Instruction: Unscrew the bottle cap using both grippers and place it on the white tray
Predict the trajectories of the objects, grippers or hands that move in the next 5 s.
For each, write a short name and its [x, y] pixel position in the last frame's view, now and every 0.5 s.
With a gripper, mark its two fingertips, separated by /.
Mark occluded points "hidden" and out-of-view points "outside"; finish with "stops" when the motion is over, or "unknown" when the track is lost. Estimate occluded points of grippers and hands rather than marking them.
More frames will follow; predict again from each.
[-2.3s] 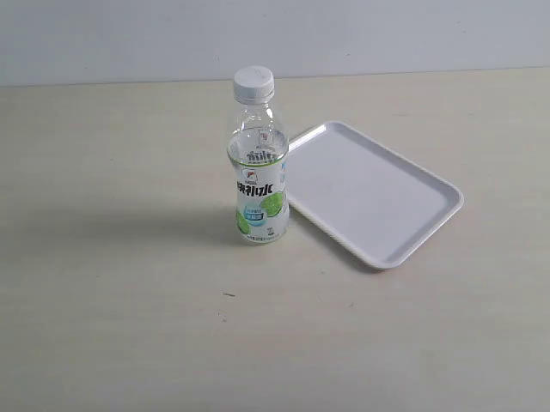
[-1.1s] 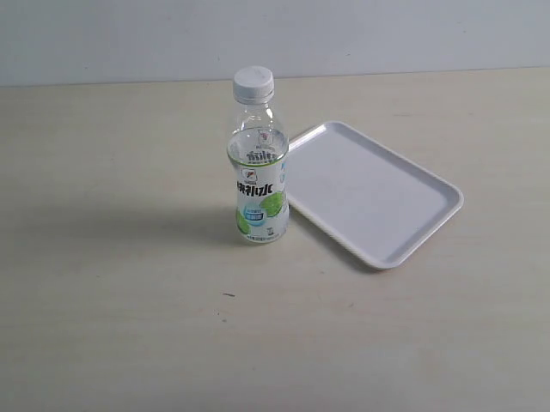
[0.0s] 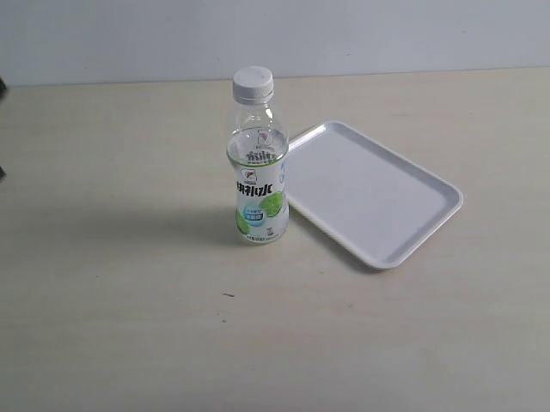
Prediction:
robot's left gripper: outside [162, 189]/[163, 190] [225, 183]/[249, 245] [258, 171]/[288, 222] [276, 177]/[308, 227] [278, 179]/[300, 209] stops

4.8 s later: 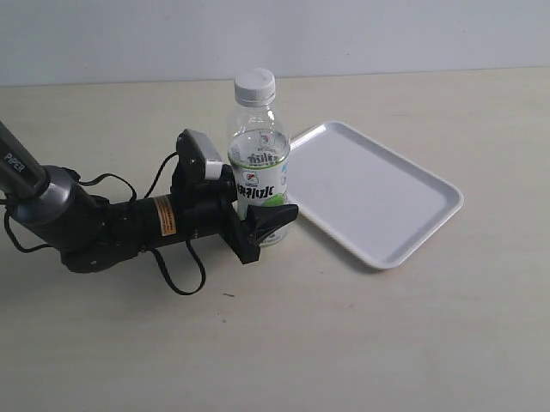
white bottle cap: [254, 84] [256, 86] [264, 93] [271, 100] [271, 101] [272, 101] [272, 101] [271, 101] [268, 101] [262, 101] [262, 101]
robot's right gripper: outside outside [233, 29]/[243, 27] [245, 88]/[294, 73] [247, 101]/[299, 80] [247, 126]/[294, 96] [249, 125]/[293, 97] [253, 121]/[290, 101] [255, 123]/[287, 99] [262, 128]/[280, 94] [266, 129]/[278, 94]

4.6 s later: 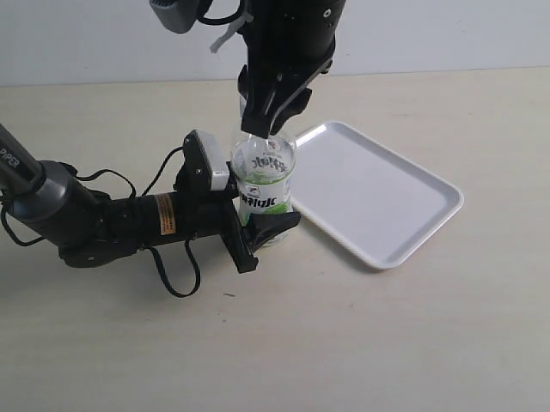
robot's right gripper: [264, 128]/[279, 94] [266, 129]/[280, 94] [248, 128]/[285, 84] [226, 114]/[273, 84] [232, 119]/[278, 90] [244, 119]/[276, 95] [255, 122]/[272, 89] [273, 126]/[258, 88] [285, 120]/[248, 91] [289, 113]/[245, 94] [295, 111]/[245, 93]

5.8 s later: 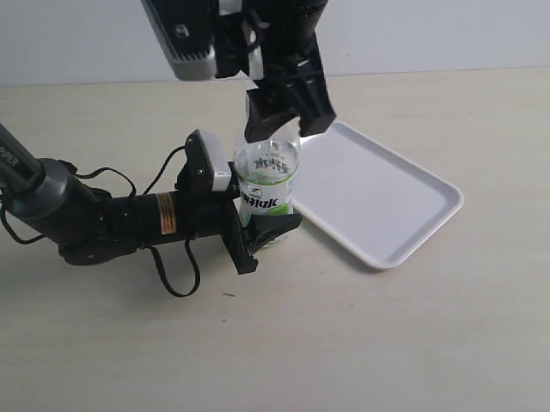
white bottle cap: [267, 102] [267, 102] [267, 102] [267, 102] [267, 102] [266, 103] [264, 102] [264, 102] [266, 90] [283, 44] [387, 21]
robot's right gripper: [253, 136]/[227, 76] [244, 118]/[292, 81] [236, 106]/[302, 93] [228, 108]/[295, 100] [240, 111]/[285, 105] [248, 122]/[280, 98] [269, 129]/[262, 91] [280, 121]/[246, 90] [293, 105]/[249, 86] [288, 62]/[247, 22] [400, 38]/outside

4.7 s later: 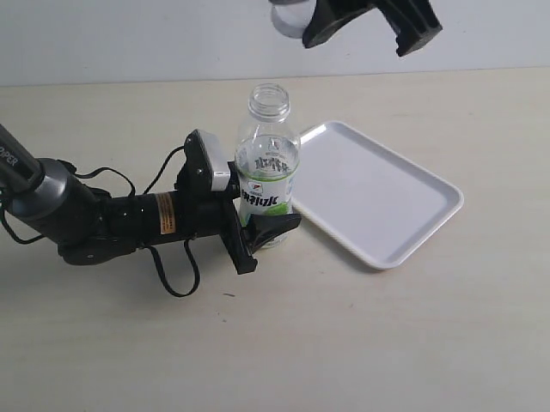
white bottle cap: [293, 18] [409, 42] [370, 122] [351, 127] [342, 136] [343, 147] stops
robot's right gripper: [314, 43]/outside [403, 73]/[414, 45] [351, 145]/[372, 131] [338, 132]/[361, 122] [328, 143]/[353, 139] [328, 154]/[352, 150] [319, 155]/[361, 148] [314, 152]/[361, 143] [314, 77]/[363, 60] [322, 9]/[322, 9] outside

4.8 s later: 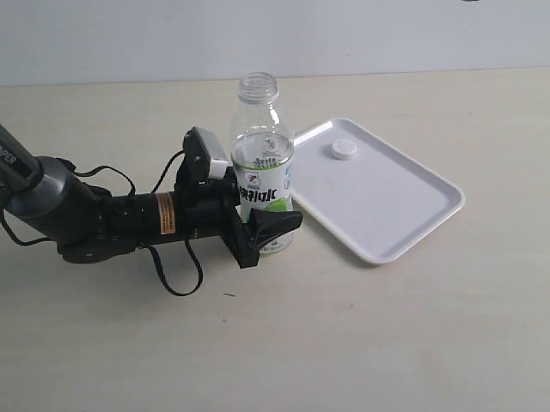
robot's left gripper: [286, 185]/[306, 217] [283, 180]/[310, 223] [279, 181]/[307, 231] [231, 177]/[258, 224] [193, 192]/[203, 204] [82, 158]/[82, 158] outside outside outside outside outside

